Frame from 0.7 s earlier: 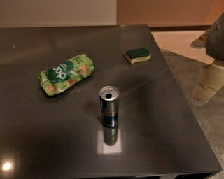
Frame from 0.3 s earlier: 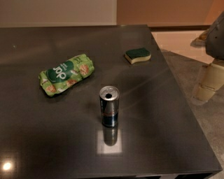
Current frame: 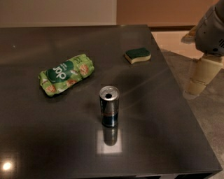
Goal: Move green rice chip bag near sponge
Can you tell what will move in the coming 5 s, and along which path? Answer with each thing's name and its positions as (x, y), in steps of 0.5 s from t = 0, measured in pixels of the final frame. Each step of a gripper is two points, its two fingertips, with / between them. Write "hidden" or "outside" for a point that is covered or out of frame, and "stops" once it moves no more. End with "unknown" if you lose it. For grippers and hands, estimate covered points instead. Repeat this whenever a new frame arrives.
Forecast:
robot gripper: (189, 96)/(183, 41) (172, 82)/(164, 33) (156, 75)/(147, 31) (141, 72)/(130, 33) (125, 69)/(113, 34) (115, 72)/(101, 39) (105, 74)/(90, 42) (96, 75)/(82, 45) (89, 77)/(77, 50) (86, 77)/(75, 57) (84, 76)/(78, 64)

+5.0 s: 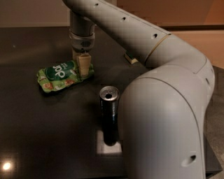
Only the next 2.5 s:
green rice chip bag: (65, 75) (76, 66) (87, 57) (99, 49) (111, 46) (116, 50)
robot gripper: (84, 76)/(78, 64) (93, 65)/(89, 56) (103, 55)/(100, 49) (113, 47)/(111, 42) (124, 45)/(122, 41) (125, 46)/(124, 41)

